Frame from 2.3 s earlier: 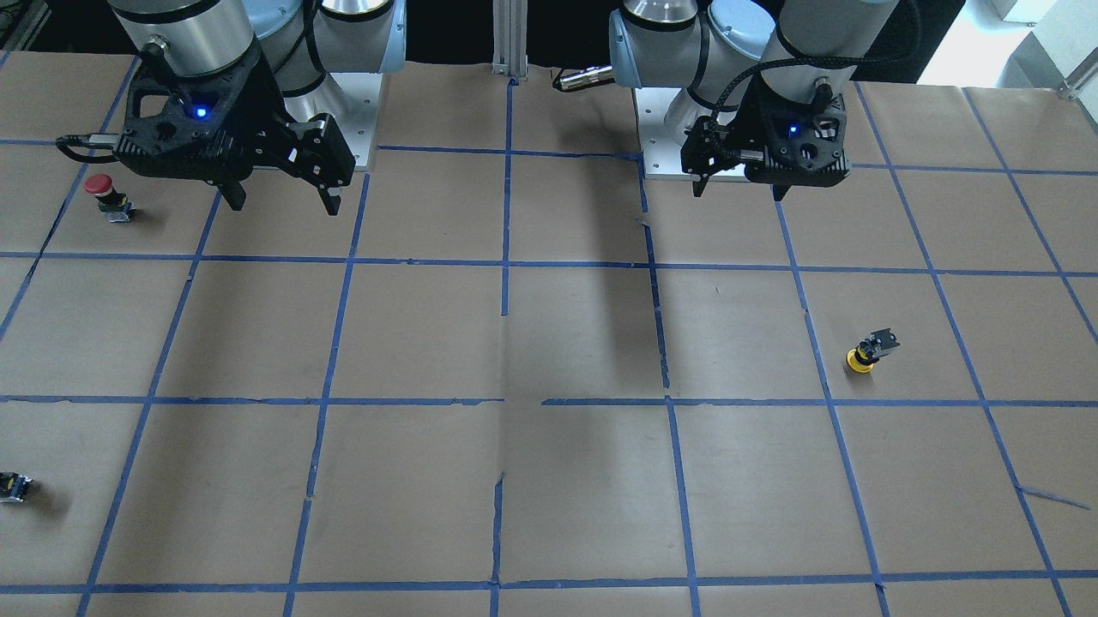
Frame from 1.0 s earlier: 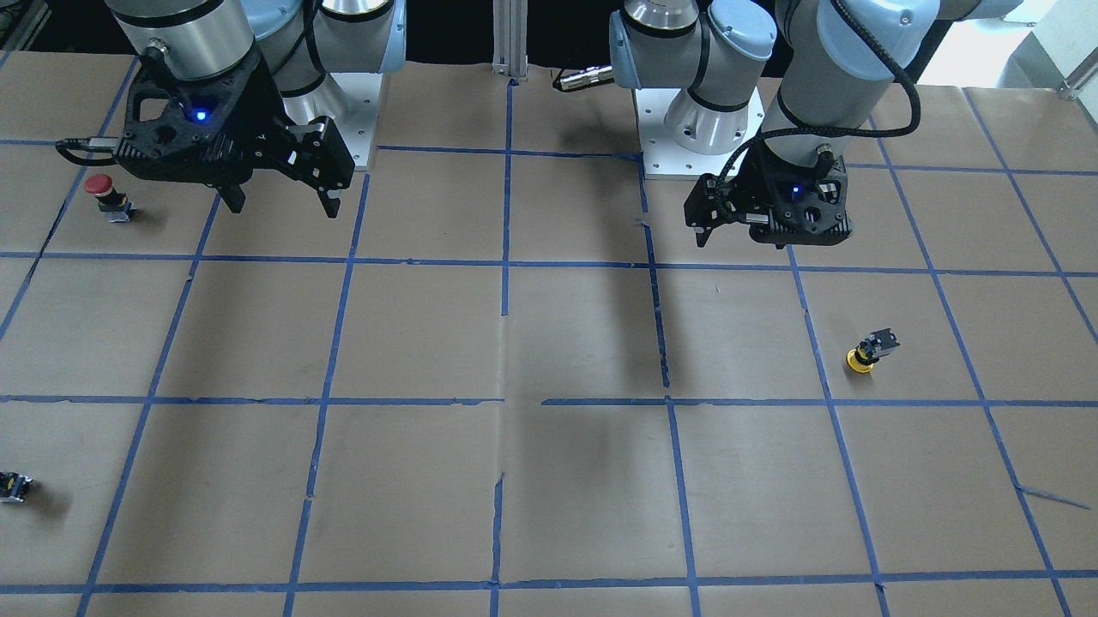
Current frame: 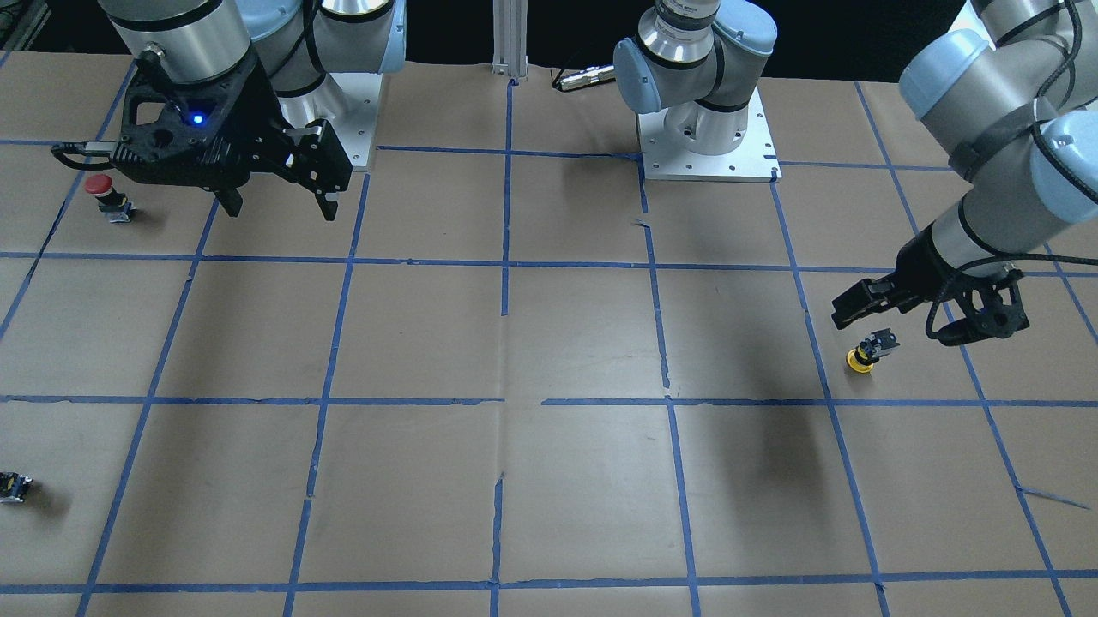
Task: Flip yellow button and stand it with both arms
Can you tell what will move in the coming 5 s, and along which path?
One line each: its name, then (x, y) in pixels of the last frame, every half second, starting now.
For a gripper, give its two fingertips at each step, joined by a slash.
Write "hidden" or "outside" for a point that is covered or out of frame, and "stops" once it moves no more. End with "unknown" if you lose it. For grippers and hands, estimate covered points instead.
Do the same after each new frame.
yellow push button: (871, 351) (871, 351) (871, 351) (871, 351) (871, 351) (871, 351) (871, 351) (872, 348) (873, 342) (818, 305) (723, 266)
robot's left gripper: (894, 306)/(837, 321) (920, 324)/(865, 336) (915, 337)/(862, 348) (910, 340)/(865, 350) (903, 342)/(867, 350) (901, 341)/(866, 349) (898, 339)/(862, 348) (889, 342)/(867, 347) (890, 335)/(868, 340) (865, 309)/(844, 314) (760, 248)/(749, 254)

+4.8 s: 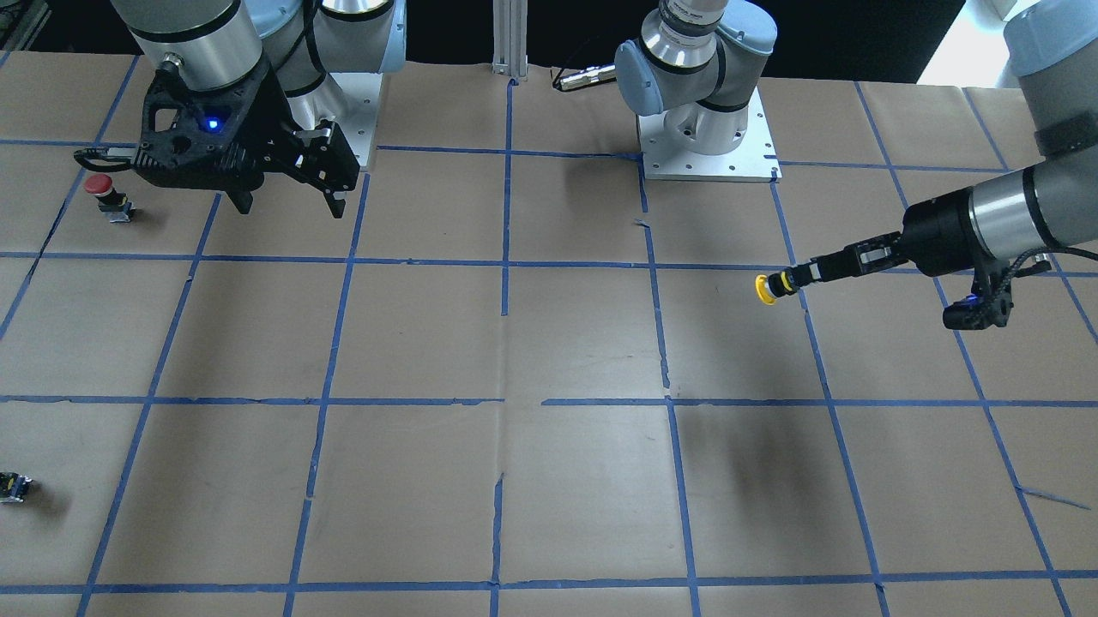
yellow push button: (784, 283) (656, 248) (563, 252) (508, 245) (482, 226) (461, 210) (451, 199) (441, 187) (404, 204) (353, 236) (302, 267)
robot's left gripper: (811, 273)/(794, 278) (684, 236)/(678, 242) (573, 241)/(574, 254) (505, 232)/(507, 247) (489, 218)/(489, 232) (475, 191)/(477, 204) (458, 175)/(459, 187) (458, 173)/(458, 185) (457, 170)/(458, 182) (475, 148)/(477, 177) (571, 189)/(548, 210)
robot's right gripper: (337, 211)/(252, 207) (336, 213)/(251, 209) (332, 222)/(261, 223) (336, 199)/(297, 206) (363, 166)/(343, 186) (404, 174)/(392, 209) (434, 158)/(422, 197) (441, 170)/(434, 188) (436, 174)/(429, 191) (416, 185)/(409, 201) (329, 255)/(312, 265)

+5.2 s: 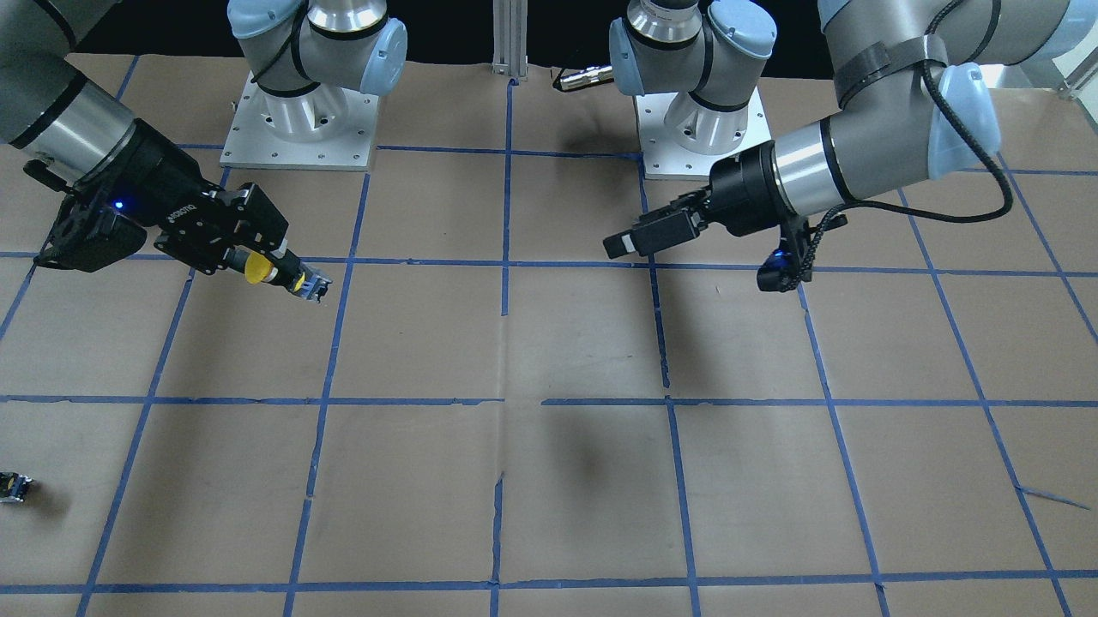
yellow push button: (285, 278) (173, 285) (72, 292) stops
robot's left gripper: (633, 222)/(601, 244) (777, 236)/(715, 249) (788, 201)/(715, 208) (795, 200)/(722, 208) (805, 204)/(732, 213) (808, 207)/(734, 214) (808, 206)/(734, 213) (810, 200)/(735, 207) (802, 203)/(727, 209) (793, 205)/(717, 208) (793, 204)/(717, 205)
robot's right gripper: (302, 268)/(280, 277) (197, 294)/(170, 304) (80, 288)/(53, 301) (58, 295)/(33, 309) (61, 296)/(35, 311) (48, 274)/outside (42, 241)/outside (129, 195)/(45, 227) (266, 185)/(176, 200) (325, 201)/(238, 203) (350, 210)/(263, 212)

